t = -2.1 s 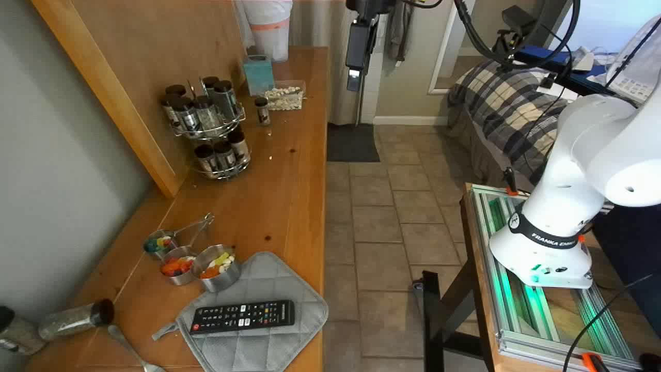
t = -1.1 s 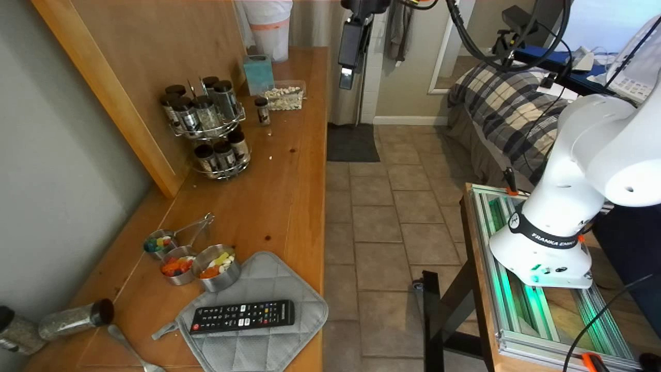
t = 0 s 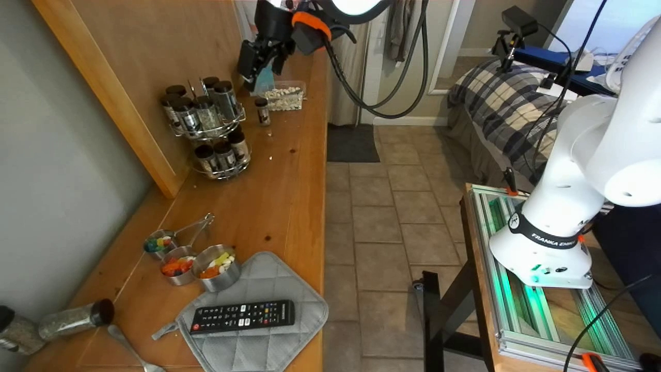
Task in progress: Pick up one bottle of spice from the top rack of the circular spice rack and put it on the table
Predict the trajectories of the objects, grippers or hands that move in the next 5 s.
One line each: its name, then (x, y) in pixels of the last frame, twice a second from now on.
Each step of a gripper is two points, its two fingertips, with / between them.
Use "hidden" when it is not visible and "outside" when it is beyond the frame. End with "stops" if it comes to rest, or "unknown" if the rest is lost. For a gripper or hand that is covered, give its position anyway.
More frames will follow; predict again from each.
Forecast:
gripper: (275, 72)/(250, 87) (257, 74)/(229, 87) (243, 90)/(212, 102) (243, 89)/(213, 100) (244, 92)/(214, 104) (247, 102)/(217, 115) (236, 105)/(206, 118) (226, 109)/(195, 122) (221, 111)/(198, 121) (218, 114)/(199, 122) (217, 115)/(202, 122)

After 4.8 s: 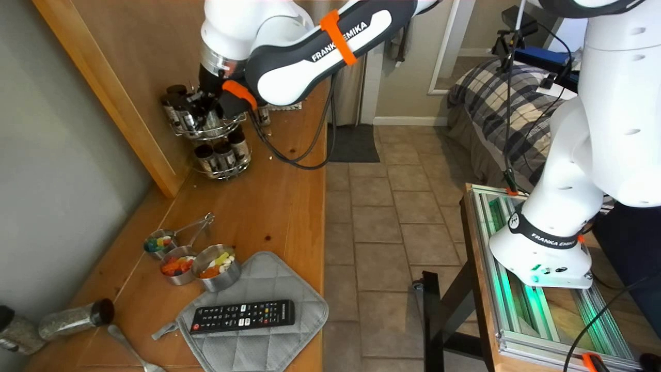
glass spice bottle with black cap: (209, 114) (204, 109) (200, 103) (193, 127) (202, 151) (202, 161) (200, 172) (197, 183) (200, 186) (203, 189) (205, 192)
gripper: (217, 115)/(201, 122) (214, 107)/(198, 115) (207, 99)/(190, 106) (199, 121)/(182, 130) (208, 144)/(196, 157) (208, 159)/(198, 171) (204, 170)/(194, 182) (204, 181)/(195, 194) (208, 184)/(200, 197) (209, 188)/(202, 201) (211, 186)/(201, 204)

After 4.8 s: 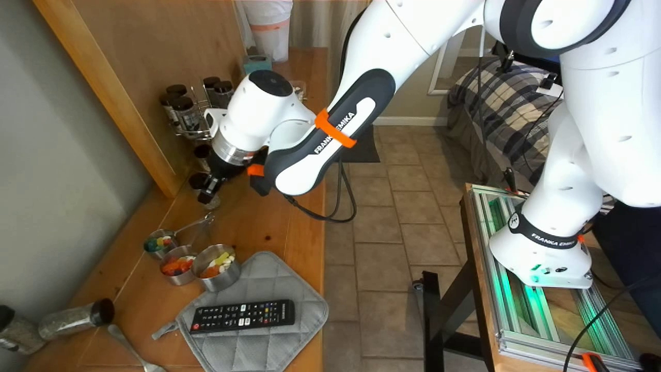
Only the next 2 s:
gripper: (210, 188)/(202, 201) (214, 184)/(199, 208) (237, 188)/(216, 212) (274, 163)/(245, 187) (318, 113)/(293, 142)

